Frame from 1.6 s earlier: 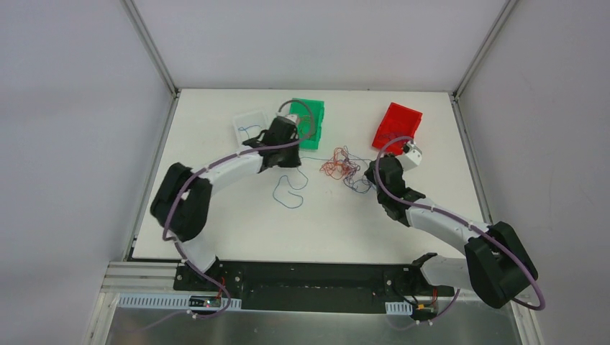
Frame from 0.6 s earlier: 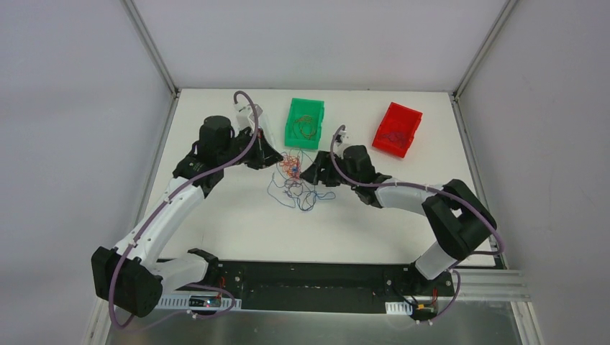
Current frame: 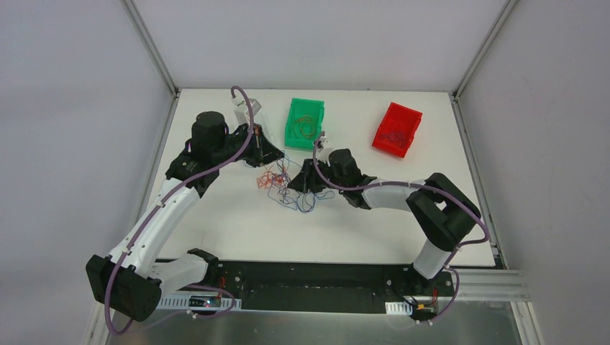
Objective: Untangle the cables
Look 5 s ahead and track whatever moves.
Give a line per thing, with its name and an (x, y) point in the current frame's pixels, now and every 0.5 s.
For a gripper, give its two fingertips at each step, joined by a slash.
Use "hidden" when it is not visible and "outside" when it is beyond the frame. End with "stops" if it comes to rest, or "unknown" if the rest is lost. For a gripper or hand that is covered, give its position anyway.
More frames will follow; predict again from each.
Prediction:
blue cable: (307, 194) (307, 194) (317, 190) (341, 179) (343, 179) (350, 181) (346, 184) (340, 189) stops
blue cable: (289, 190) (282, 186) (274, 182) (261, 181) (259, 182) (267, 191) (269, 204) (265, 214) stops
orange cable: (271, 178) (285, 169) (292, 170) (289, 187) stops
orange cable: (276, 179) (291, 170) (312, 167) (342, 173) (345, 173) (339, 172) (316, 165) (311, 176) stops
dark purple cable: (297, 195) (299, 189) (313, 184) (347, 182) (351, 182) (342, 188) (334, 198) (328, 208) stops
dark purple cable: (282, 181) (295, 169) (293, 169) (269, 185) (260, 185) (272, 190) (274, 197) stops
robot's left gripper: (285, 152)/(285, 152) (287, 154)/(287, 154) (231, 153)/(231, 153) (219, 157)/(219, 157) (203, 159)/(203, 159) (232, 163)/(232, 163) (271, 167)/(288, 173) (290, 168)/(304, 178) (307, 176)/(317, 188) stops
robot's right gripper: (288, 185)/(296, 183) (285, 189)/(285, 189) (354, 152)/(354, 152) (391, 162)/(391, 162) (404, 164)/(404, 164) (388, 161)/(388, 161) (340, 145)/(346, 147) (343, 166)/(359, 173) (347, 209)/(362, 213) (355, 202)/(366, 210) (363, 205)/(369, 216)

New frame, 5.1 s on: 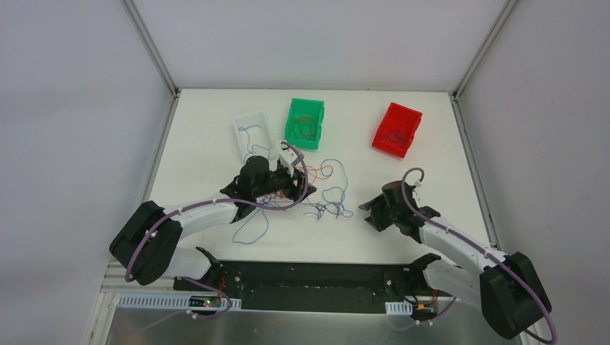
blue cable: (335, 192) (335, 192) (337, 189) (344, 178) (350, 157) (351, 143) (357, 138) (377, 138) (404, 142) (394, 138) (381, 130)
orange cable: (311, 176) (311, 176) (311, 177) (311, 178) (311, 180) (311, 180) (314, 178) (322, 178) (336, 177) stops
dark purple cable: (326, 210) (326, 210) (327, 208) (333, 198) (338, 190) (332, 209) (330, 218) stops
robot's left gripper: (306, 174)/(317, 187) (305, 177)/(316, 189) (306, 186)/(317, 197) (309, 188)/(318, 200) (307, 186)/(316, 198) (304, 183)/(315, 195) (296, 176)/(308, 188) (288, 176)/(301, 186) (282, 180)/(296, 188) (287, 176)/(299, 186) (317, 165)/(329, 182)
robot's right gripper: (360, 207)/(366, 218) (347, 206)/(351, 214) (356, 201)/(356, 201) (364, 179)/(364, 179) (376, 134)/(376, 134) (378, 114)/(378, 114) (383, 112)/(383, 112) (421, 99)/(421, 99) (466, 112)/(466, 112) (425, 110)/(425, 110) (410, 101)/(410, 101)

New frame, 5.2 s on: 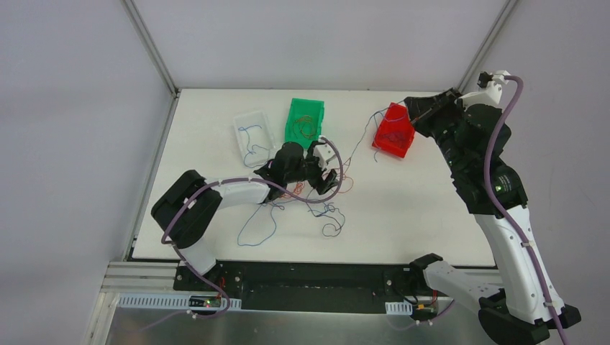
blue cable: (379, 126) (391, 124) (425, 142) (317, 127) (263, 122) (248, 119) (252, 132) (250, 140) stops
orange cable: (290, 191) (290, 191) (279, 191) (276, 190) (265, 188) (260, 189) (261, 189) (265, 187) (275, 183) (293, 158) (305, 135)
orange cable: (334, 182) (325, 182) (296, 187) (295, 192) stops
robot's left gripper: (330, 163)/(340, 181) (336, 171)/(336, 171) (295, 170)/(296, 170) (280, 190)/(280, 190) (248, 195)/(248, 195) (242, 196)/(243, 196) (243, 198)/(243, 198) (247, 198)/(247, 198) (270, 183)/(270, 184) (310, 122)/(310, 122) (341, 86)/(341, 86)
robot's right gripper: (409, 98)/(409, 98) (429, 95)/(429, 95) (440, 104)/(440, 104) (337, 99)/(337, 99) (269, 89)/(269, 89) (257, 91)/(257, 91) (259, 118)/(259, 118) (251, 137)/(260, 135) (282, 128)/(299, 125) (317, 171)/(333, 167) (316, 172)/(329, 166)

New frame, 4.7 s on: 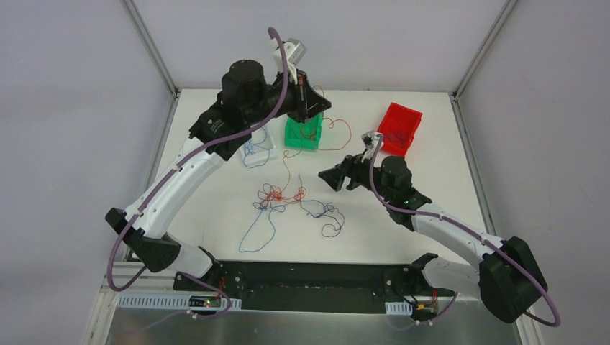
orange cable: (311, 139) (300, 131) (290, 123) (290, 120) (297, 123) (302, 123) stops
robot's left gripper: (331, 102)/(331, 102) (342, 74)/(342, 74) (312, 73)/(312, 73) (278, 105)/(278, 105) (287, 104)/(287, 104) (311, 96)/(312, 96) (311, 105)/(311, 105) (306, 109)/(308, 109) (310, 115)/(318, 114) (278, 139)/(292, 140) (243, 167)/(258, 164)
robot's right gripper: (319, 173)/(334, 167) (299, 176)/(311, 171) (280, 169)/(280, 169) (301, 102)/(301, 102) (308, 113)/(308, 113) (311, 105)/(311, 105) (304, 118)/(304, 118) (306, 119)/(311, 120) (328, 114)/(341, 117) (343, 146)/(357, 149) (330, 171)/(343, 171)

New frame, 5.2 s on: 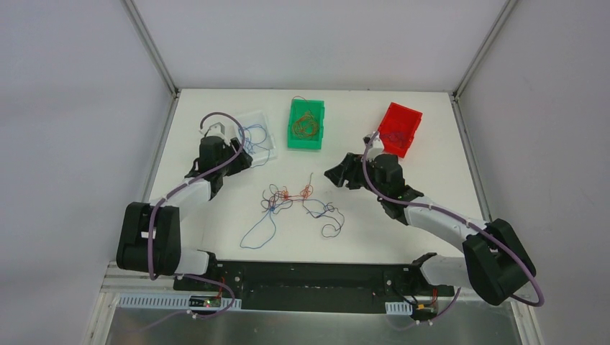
blue cable: (274, 218) (274, 218) (274, 218) (274, 218) (274, 218) (274, 218) (274, 218) (274, 218) (279, 217) (284, 216) (289, 211)
orange cable: (297, 194) (297, 194) (297, 194) (297, 194) (297, 194) (297, 194) (297, 195) (300, 193) (308, 185) (315, 179) (317, 174)
dark purple cable: (275, 198) (275, 198) (275, 198) (275, 198) (275, 198) (275, 198) (275, 198) (276, 199) (286, 198) (293, 197) (300, 192)
robot's left gripper: (239, 162)/(251, 157) (246, 157)/(248, 156) (247, 153)/(247, 153) (249, 119)/(249, 119) (253, 128)/(259, 128) (259, 128)/(284, 132) (261, 167)/(286, 164) (269, 183)/(291, 184) (287, 181)/(305, 190) (298, 177)/(312, 190) (300, 180)/(308, 187)
robot's right gripper: (326, 172)/(338, 172) (325, 170)/(337, 170) (324, 171)/(337, 171) (324, 172)/(337, 172) (325, 172)/(338, 172) (307, 184)/(319, 181) (306, 192)/(313, 190) (311, 188)/(311, 188) (321, 178)/(321, 178) (324, 174)/(324, 174) (328, 168)/(328, 168)

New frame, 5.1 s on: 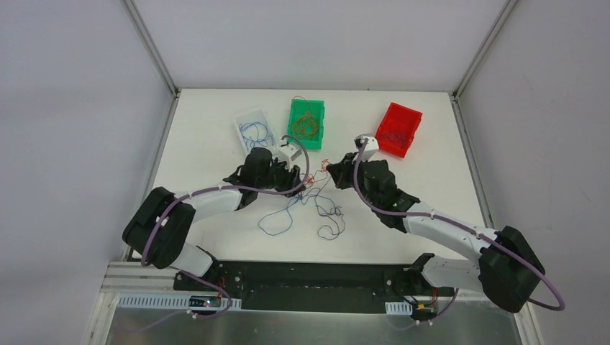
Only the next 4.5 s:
blue cable: (291, 210) (293, 207) (296, 201) (300, 196) (296, 198) stops
orange cable: (317, 172) (316, 168) (338, 159) (383, 156) (397, 163) (361, 137) (319, 107) (309, 116) (306, 126) (306, 126)
dark purple cable: (301, 191) (303, 188) (304, 184) (294, 176) (276, 171) (271, 170) (263, 168) (263, 168) (265, 168) (281, 170)
robot's left gripper: (300, 181)/(306, 186) (297, 177)/(308, 185) (300, 181)/(300, 181) (290, 177)/(290, 177) (268, 169)/(268, 169) (261, 168)/(261, 168) (254, 166)/(254, 166) (254, 166)/(254, 166) (253, 166)/(253, 166) (270, 166)/(270, 166)
robot's right gripper: (328, 166)/(328, 166) (324, 161)/(324, 161) (343, 150)/(343, 150) (403, 144)/(403, 144) (422, 149)/(422, 149) (379, 117)/(379, 117) (333, 87)/(333, 87) (317, 94)/(317, 94) (314, 123)/(314, 123) (305, 127)/(320, 127)

